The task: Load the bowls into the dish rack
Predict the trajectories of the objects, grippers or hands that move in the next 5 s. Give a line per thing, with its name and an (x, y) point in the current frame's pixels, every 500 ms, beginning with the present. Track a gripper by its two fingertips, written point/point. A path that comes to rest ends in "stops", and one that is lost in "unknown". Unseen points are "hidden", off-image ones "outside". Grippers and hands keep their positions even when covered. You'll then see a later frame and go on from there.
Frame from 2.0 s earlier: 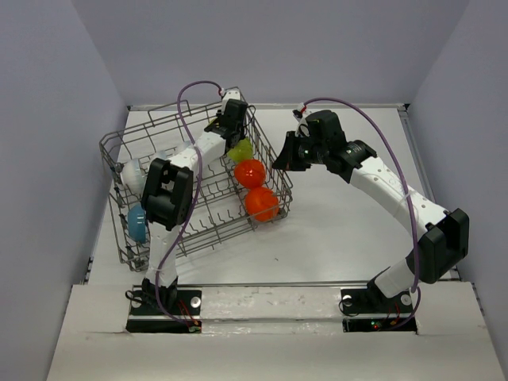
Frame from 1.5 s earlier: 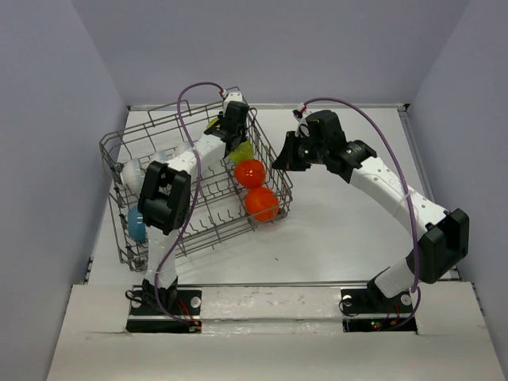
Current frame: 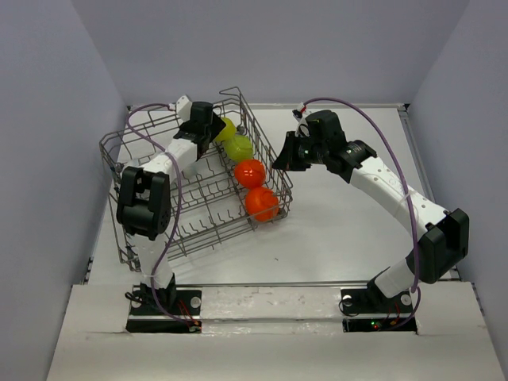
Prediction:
robot's left gripper: (208, 135)/(220, 123) (205, 134)/(217, 118) (208, 136)/(219, 120) (210, 136)/(221, 119) (208, 136)/(220, 119) (200, 133)/(215, 116) (197, 135)/(213, 119) (201, 136)/(218, 121) (205, 132)/(224, 119) (207, 132)/(226, 121) (208, 126)/(227, 118)

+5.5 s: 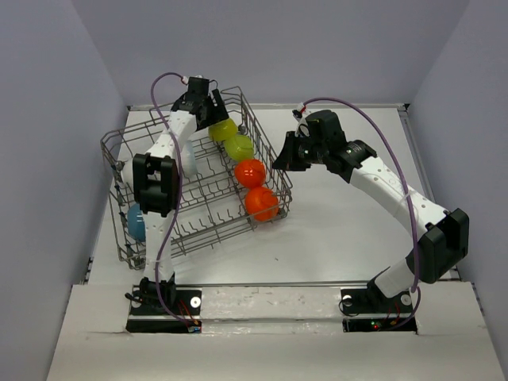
robot's left gripper: (207, 127)/(226, 119) (205, 126)/(224, 114) (198, 123)/(214, 104) (209, 127)/(218, 104) (216, 140)/(223, 117) (221, 141)/(228, 118) (221, 141)/(227, 118) (221, 144)/(226, 121) (220, 146)/(225, 123) stops

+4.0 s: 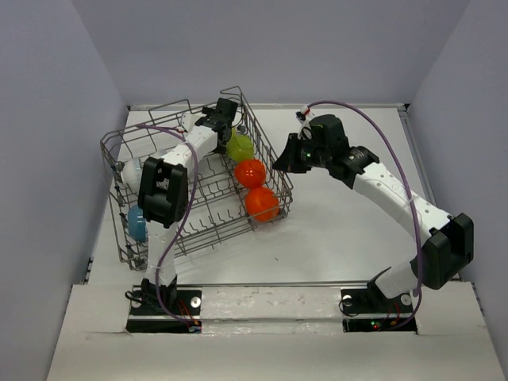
yellow-green bowl: (224, 134) (226, 134) (228, 135) (230, 135) (233, 135) stops
robot's left gripper: (220, 145)/(225, 122) (221, 146)/(226, 124) (224, 144)/(228, 125) (226, 142)/(232, 126) (227, 142)/(236, 127) stops

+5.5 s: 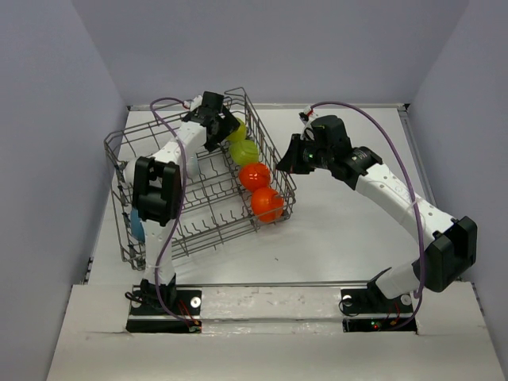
yellow-green bowl: (233, 130) (232, 130) (232, 129) (232, 129) (234, 129) (239, 130) (242, 131) stops
grey wire dish rack: (198, 180) (198, 180) (198, 180) (198, 180) (201, 180) (205, 181) (208, 181) stops
robot's left gripper: (217, 144)/(235, 129) (206, 114)/(223, 98) (205, 104)/(224, 89) (182, 96)/(204, 79) (162, 113)/(183, 94) (164, 117)/(186, 99) (170, 116)/(192, 99) (170, 114)/(193, 99) (167, 111)/(191, 96) (169, 112)/(193, 98) (163, 99)/(190, 87)
robot's right gripper: (277, 168)/(277, 168) (277, 168)/(277, 168) (278, 168)/(278, 168) (279, 167)/(279, 167) (280, 166)/(280, 166) (287, 170)/(287, 170) (288, 170)/(288, 170) (289, 167)/(294, 171) (289, 166)/(299, 173) (290, 156)/(301, 163) (290, 128)/(311, 138)

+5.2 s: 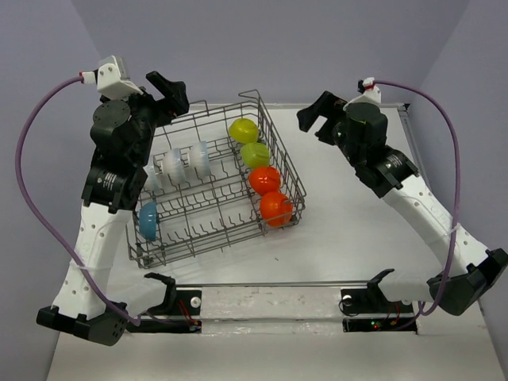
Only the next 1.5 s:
robot's left gripper: (152, 94)/(182, 83) (141, 84)/(173, 71) (139, 58)/(172, 44) (142, 57)/(175, 44)
robot's right gripper: (301, 111)/(324, 121) (344, 58)/(370, 71) (336, 61)/(361, 71) (337, 63)/(363, 73)

